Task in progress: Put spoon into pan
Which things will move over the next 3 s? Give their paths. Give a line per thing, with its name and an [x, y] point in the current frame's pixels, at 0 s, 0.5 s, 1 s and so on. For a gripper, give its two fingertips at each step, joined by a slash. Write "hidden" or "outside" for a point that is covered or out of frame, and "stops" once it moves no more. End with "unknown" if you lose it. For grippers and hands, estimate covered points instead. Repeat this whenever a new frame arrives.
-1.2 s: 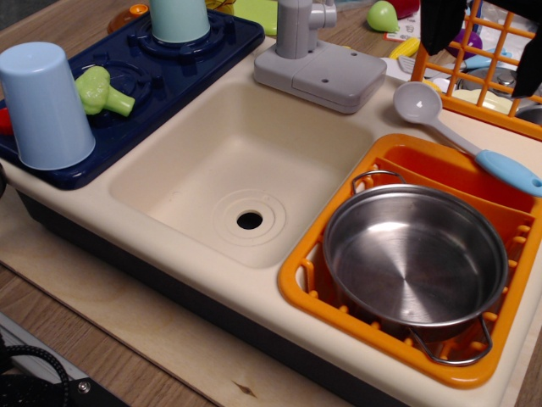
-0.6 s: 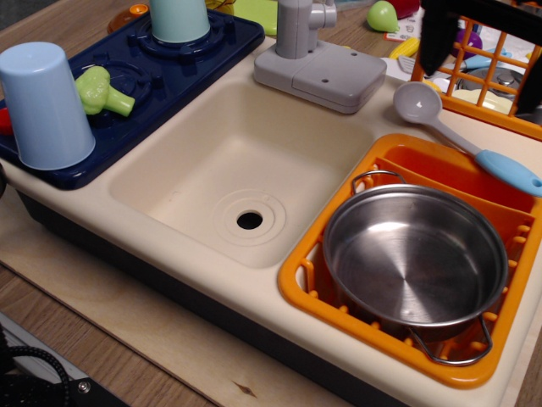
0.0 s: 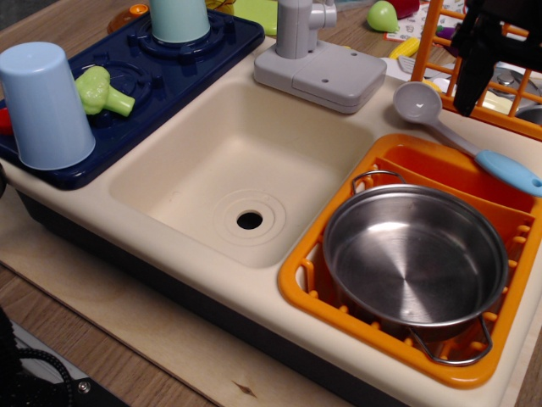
grey spoon with blue handle: [468, 142] [468, 142] [469, 144] [481, 153] [500, 165] [493, 182] [468, 184]
steel pan: [415, 261] [415, 261] [415, 261] [412, 254] [407, 242] [410, 251] [413, 260]
orange dish rack: [418, 257] [418, 257] [418, 257] [416, 251] [413, 242] [415, 249] [417, 256]
black robot gripper: [463, 114]/[540, 150] [469, 140]/[540, 171] [467, 164]/[538, 183] [478, 176]/[532, 185] [491, 183]/[528, 192] [483, 204]/[521, 213] [457, 207]/[496, 216]

